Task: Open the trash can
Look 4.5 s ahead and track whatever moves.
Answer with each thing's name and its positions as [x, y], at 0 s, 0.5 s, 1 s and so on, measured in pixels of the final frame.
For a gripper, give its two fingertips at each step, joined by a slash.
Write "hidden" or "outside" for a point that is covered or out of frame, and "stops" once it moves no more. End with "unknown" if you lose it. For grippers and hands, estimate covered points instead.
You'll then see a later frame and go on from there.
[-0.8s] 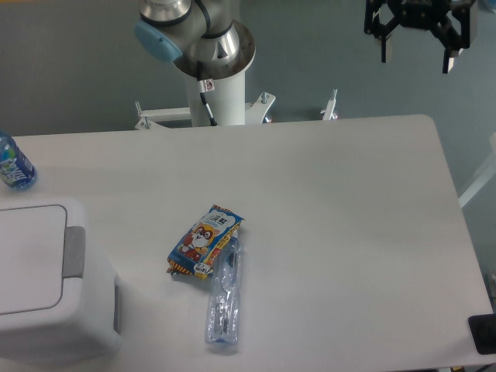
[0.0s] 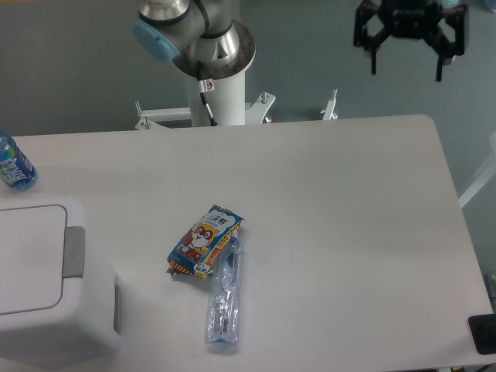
gripper: [442, 73]/[382, 68] [403, 110]/[341, 107] [312, 175]/[250, 178] [213, 227]/[148, 232] [146, 242]/[79, 243] [140, 246]/[74, 248] [141, 252]/[75, 254] [142, 254]/[77, 257] stops

